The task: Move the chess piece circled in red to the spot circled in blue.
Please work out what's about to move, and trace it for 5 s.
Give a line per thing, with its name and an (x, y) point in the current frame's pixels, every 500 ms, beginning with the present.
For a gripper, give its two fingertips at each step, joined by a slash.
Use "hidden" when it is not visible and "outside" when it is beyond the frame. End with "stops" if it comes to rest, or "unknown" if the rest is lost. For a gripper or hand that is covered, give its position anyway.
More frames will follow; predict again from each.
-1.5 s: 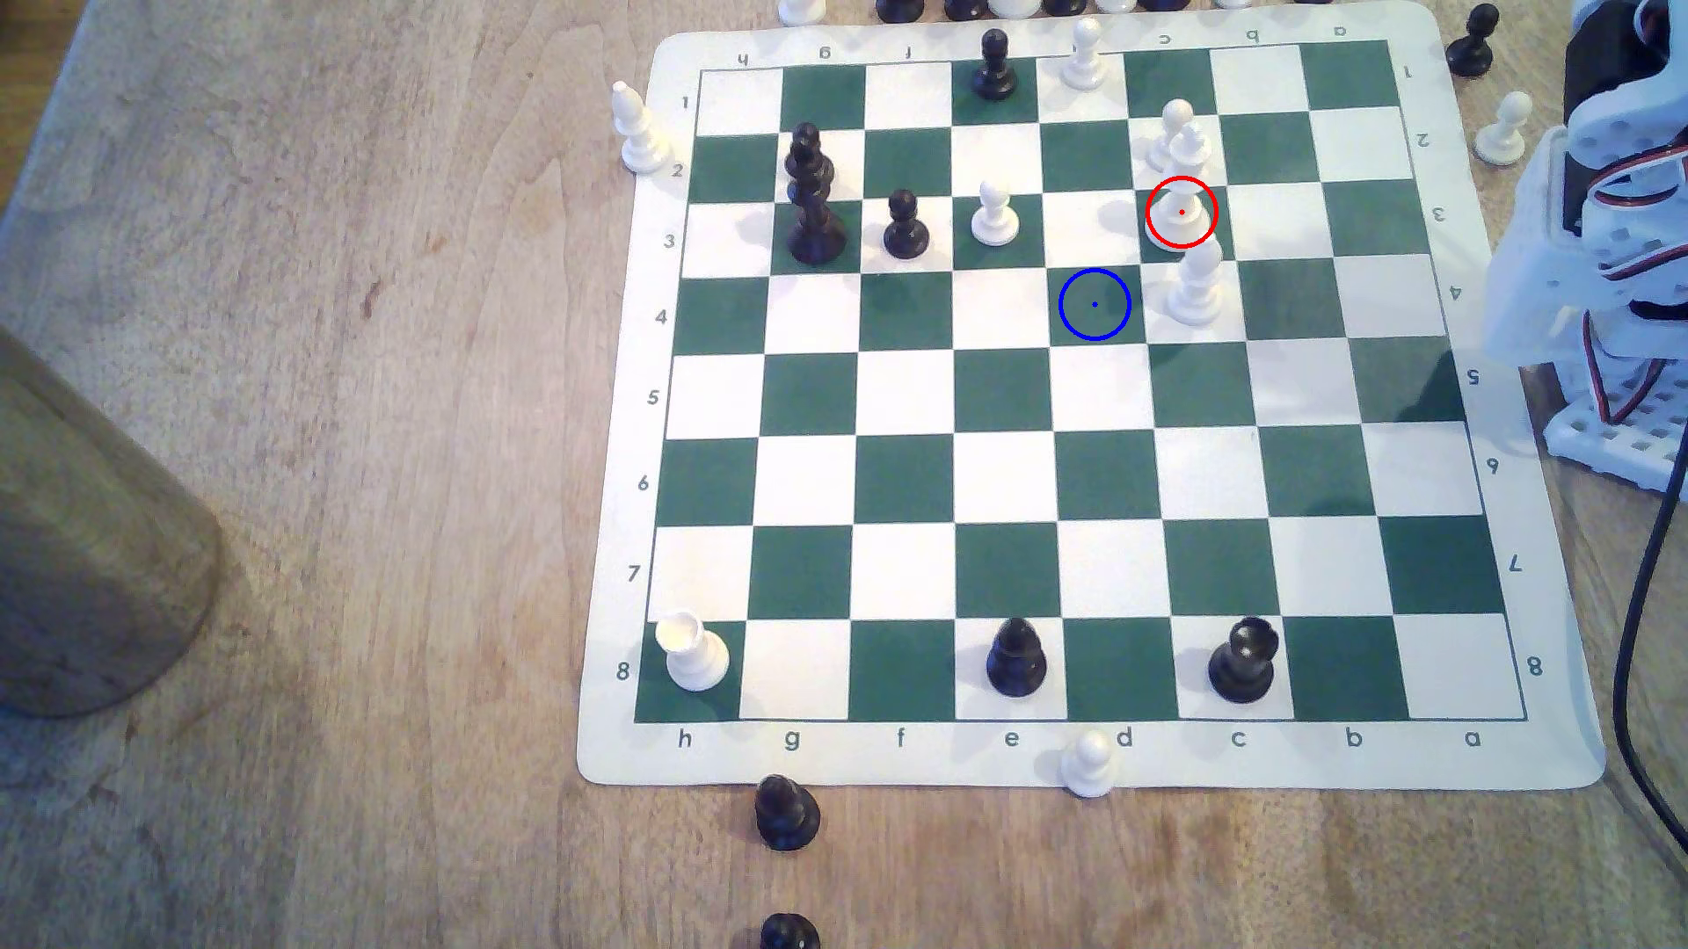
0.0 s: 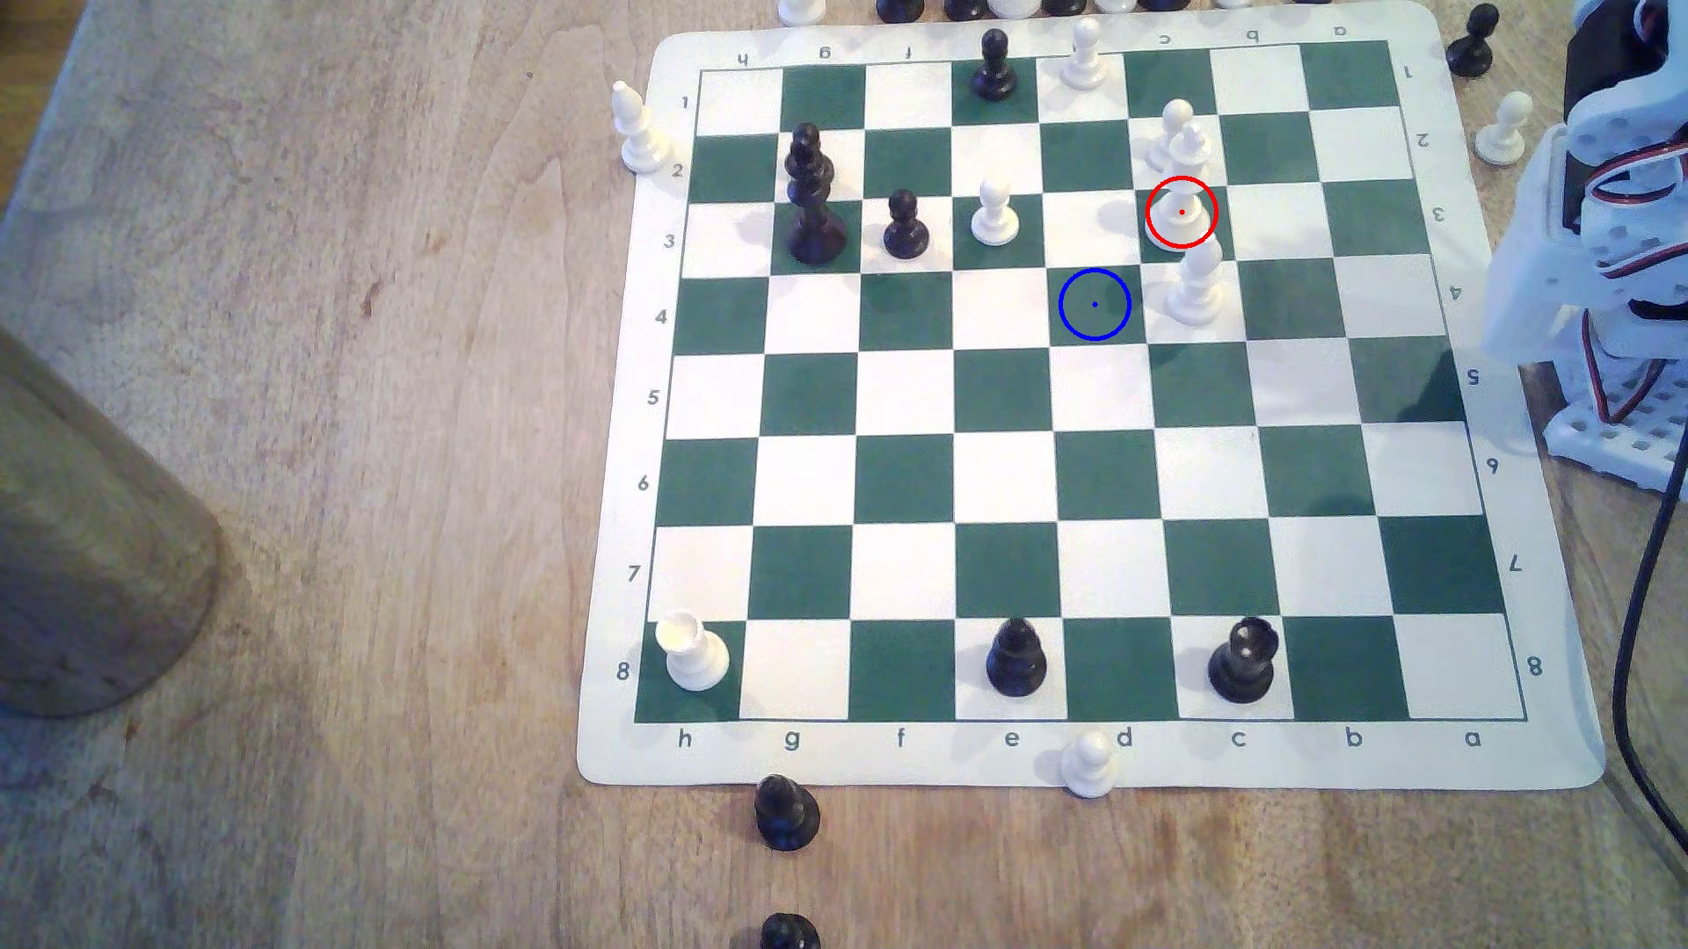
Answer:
gripper: outside outside outside (1251, 8)/(1223, 43) (1223, 122)/(1196, 159) (1207, 147)/(1181, 185) (1182, 143)/(1158, 179) (1177, 149)/(1158, 177) (1172, 151)/(1160, 168) (1173, 151)/(1164, 165) (1189, 116)/(1181, 131)

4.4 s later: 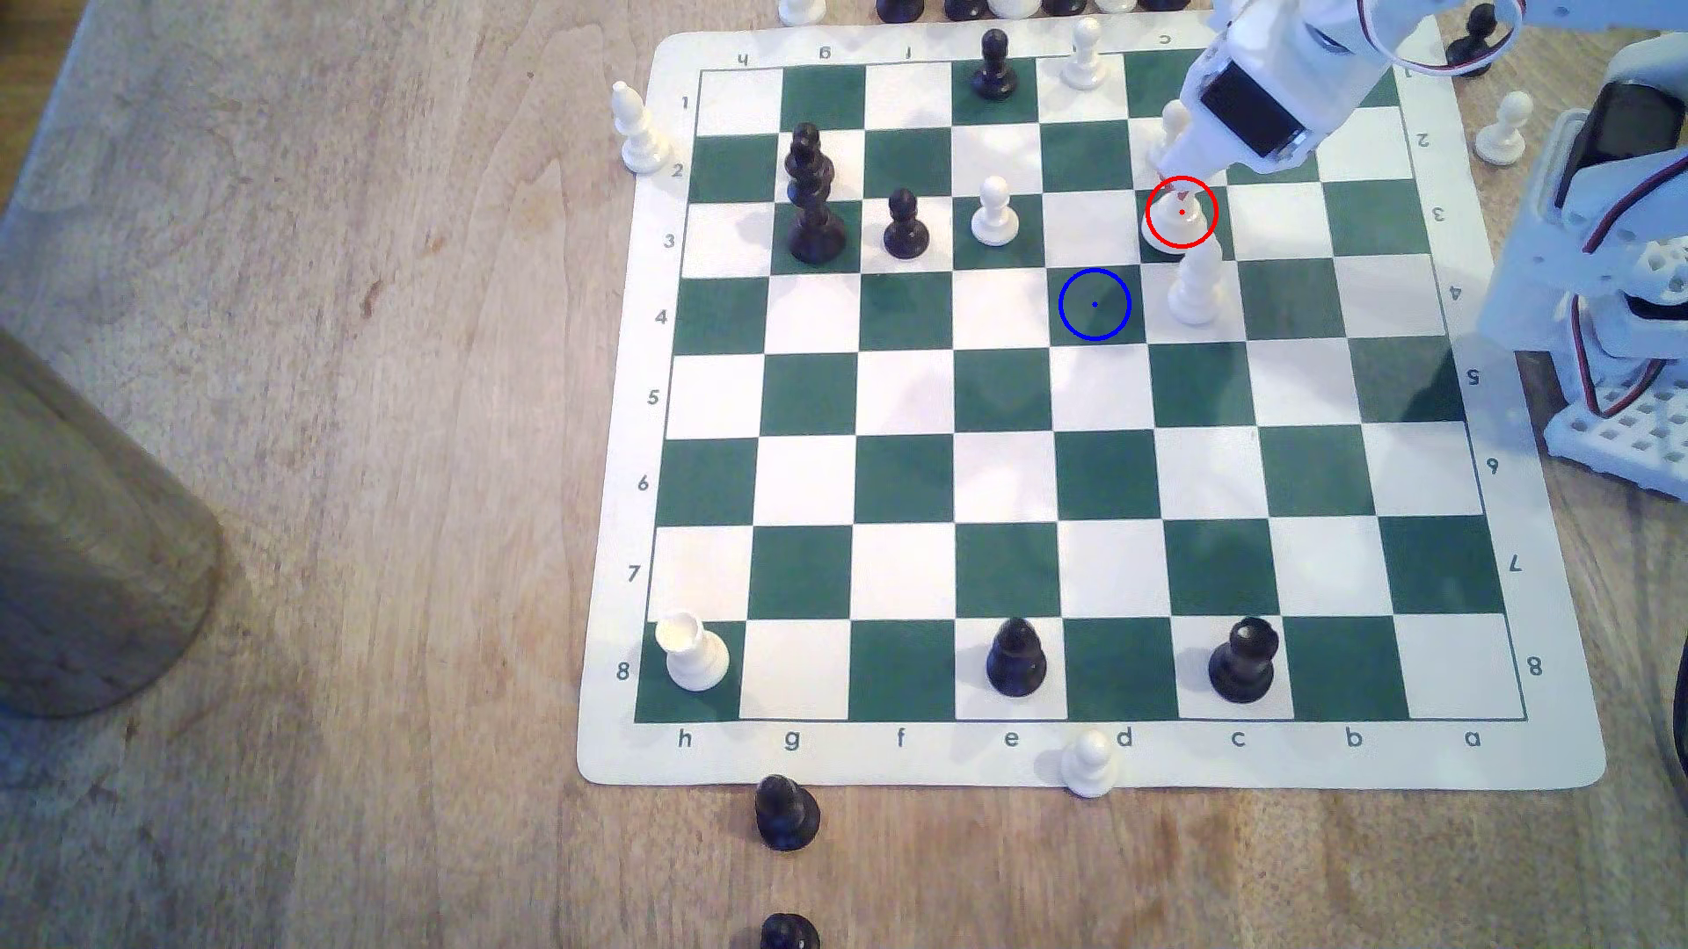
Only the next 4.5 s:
white chess pawn: (1176, 214) (1192, 195) (1144, 217) (1105, 250) (1092, 300) stops
gripper: (1170, 154)/(1161, 169) (1191, 127)/(1183, 141) (1147, 122)/(1142, 138) (1092, 188)/(1088, 204) (1069, 254)/(1067, 270) (1075, 243)/(1072, 259) (1069, 242)/(1066, 258) (1069, 238)/(1066, 255) (1064, 231)/(1053, 287) (1059, 199)/(1044, 271)

